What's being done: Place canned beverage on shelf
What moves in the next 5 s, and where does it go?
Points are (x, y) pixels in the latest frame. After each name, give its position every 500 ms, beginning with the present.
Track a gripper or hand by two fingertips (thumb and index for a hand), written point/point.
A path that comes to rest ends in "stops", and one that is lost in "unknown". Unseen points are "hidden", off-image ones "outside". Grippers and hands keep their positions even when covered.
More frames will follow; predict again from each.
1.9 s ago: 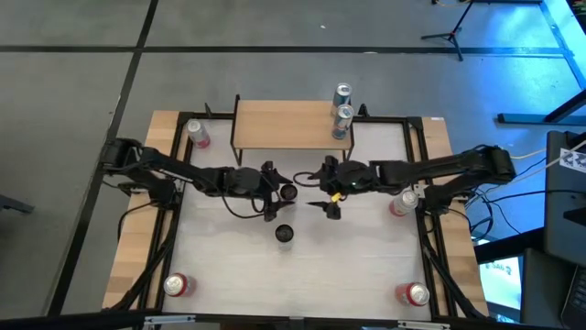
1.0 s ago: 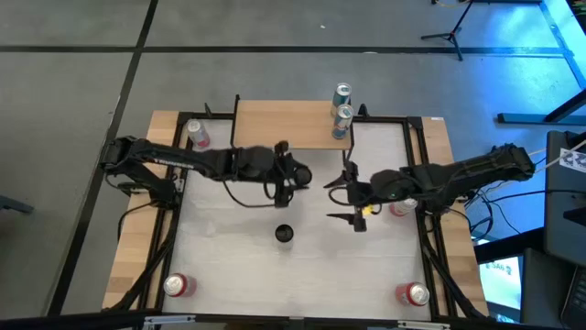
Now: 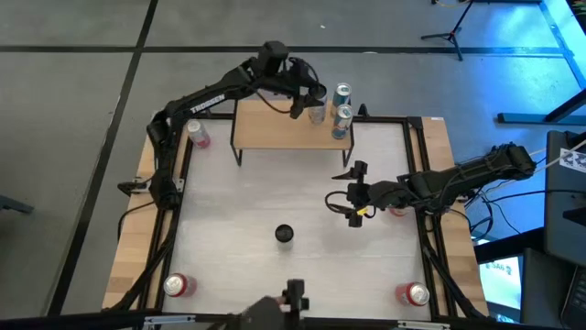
white can with black lid: (285, 237) (285, 237) (285, 237) (285, 237) (285, 237) (285, 237) (285, 237) (285, 237) (285, 237) (287, 233) (294, 222)
robot's left gripper: (323, 87)/(323, 100) (322, 88)/(323, 101) (324, 90)/(325, 105) (324, 83)/(326, 103) (317, 102)/(315, 124) (296, 159)/(295, 183) (289, 209)/(285, 233) (285, 218)/(282, 241) (292, 226)/(288, 249) (292, 230)/(289, 247) (301, 223)/(297, 241)
robot's right gripper: (329, 203)/(332, 179) (329, 203)/(332, 179) (329, 204)/(332, 179) (329, 203)/(332, 179) (329, 204)/(332, 179) (329, 211)/(331, 187) (326, 223)/(328, 199) (323, 226)/(326, 203) stops

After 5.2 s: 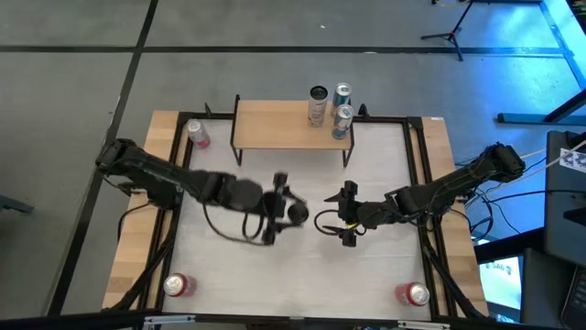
white can with black lid: (297, 217) (307, 155) (313, 126) (318, 123) stops
robot's left gripper: (308, 202)/(305, 221) (314, 133)/(314, 151) (316, 110)/(318, 125) (325, 108)/(327, 122) (325, 110)/(327, 124) (325, 109)/(328, 125) (324, 99)/(327, 121) (279, 100)/(285, 124) (221, 97)/(234, 116) (209, 106)/(223, 123) (192, 107)/(209, 119)
robot's right gripper: (323, 226)/(325, 202) (323, 223)/(324, 199) (323, 215)/(326, 191) stops

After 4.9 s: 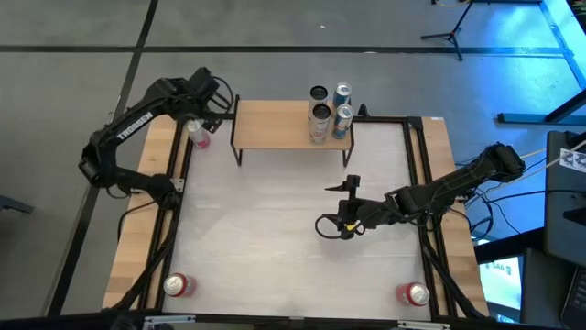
silver and pink can: (199, 134) (199, 134) (199, 134) (199, 134) (199, 134) (199, 135) (198, 137) (197, 142) (200, 154) (207, 169) hidden
robot's left gripper: (192, 107)/(209, 119) (191, 114)/(208, 125) (185, 120)/(201, 132) (186, 122)/(203, 133) (189, 126)/(205, 137) (190, 128)/(202, 139) (189, 128)/(201, 139) (188, 132)/(200, 144) (190, 144)/(202, 156) (202, 163)/(211, 176) (225, 189)/(228, 205)

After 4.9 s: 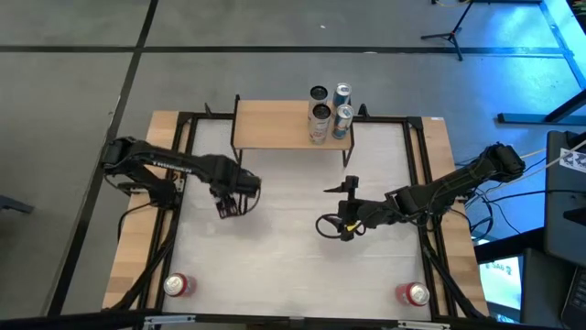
robot's left gripper: (220, 186)/(225, 201) (239, 196)/(236, 213) (249, 199)/(245, 216) (248, 197)/(242, 219) (231, 210)/(234, 234) (232, 219)/(238, 241) (230, 200)/(240, 219) (231, 186)/(245, 202) (231, 208)/(240, 227) (239, 201)/(249, 220) (235, 192)/(247, 209)
robot's right gripper: (322, 216)/(324, 192) (322, 227)/(322, 202) (319, 234)/(318, 209) (318, 233)/(317, 208) (304, 236)/(303, 211) (285, 226)/(286, 202) (271, 226)/(273, 204) (262, 221)/(267, 200) (270, 199)/(279, 181) (262, 195)/(271, 176) (264, 206)/(272, 186)

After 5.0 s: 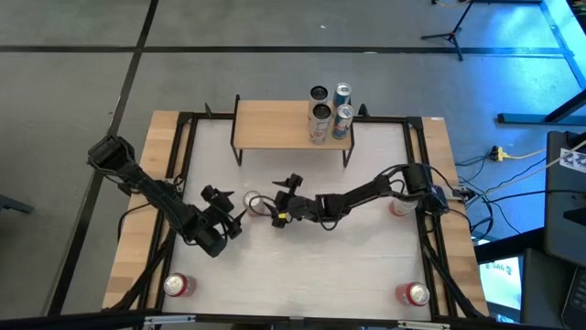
silver and pink can: (255, 204) (255, 207) (256, 210) (256, 212) (256, 211) hidden hidden hidden (283, 134) (289, 111) (291, 111)
human hand: outside outside outside outside outside outside outside outside outside (245, 324)/(247, 311) (245, 314)/(256, 293)
robot's left gripper: (235, 192)/(247, 209) (232, 192)/(245, 209) (242, 206)/(250, 228) (249, 196)/(259, 216) (253, 197)/(261, 217) (257, 203)/(262, 221) (267, 200)/(268, 217) (277, 162)/(278, 180) (280, 113)/(282, 131) (291, 98)/(291, 114) (295, 101)/(294, 115)
robot's right gripper: (264, 206)/(272, 186) (262, 223)/(266, 201) (287, 242)/(289, 220) (295, 254)/(298, 231) (294, 255)/(296, 233) (294, 255)/(296, 233) (299, 252)/(300, 230) (309, 242)/(312, 219) (308, 223)/(313, 203) (308, 217)/(314, 197) (308, 213)/(315, 193)

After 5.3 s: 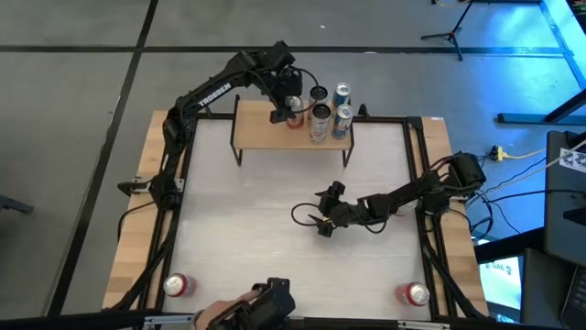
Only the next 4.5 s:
silver and pink can: (403, 204) (403, 204) (403, 204) hidden hidden hidden (403, 204) (388, 205) (370, 207) (355, 208)
robot's left gripper: (297, 101)/(295, 116) (298, 96)/(296, 116) (294, 85)/(294, 108) (289, 130)/(285, 150) (267, 173)/(264, 195) (265, 177)/(267, 200) stops
robot's right gripper: (309, 214)/(316, 194) (309, 214)/(315, 194) (309, 214)/(316, 195) (308, 214)/(314, 193) (333, 212)/(340, 191) (377, 191)/(392, 174) (396, 198)/(413, 183) (399, 211)/(413, 195) (392, 212)/(401, 199) (354, 211)/(360, 197)

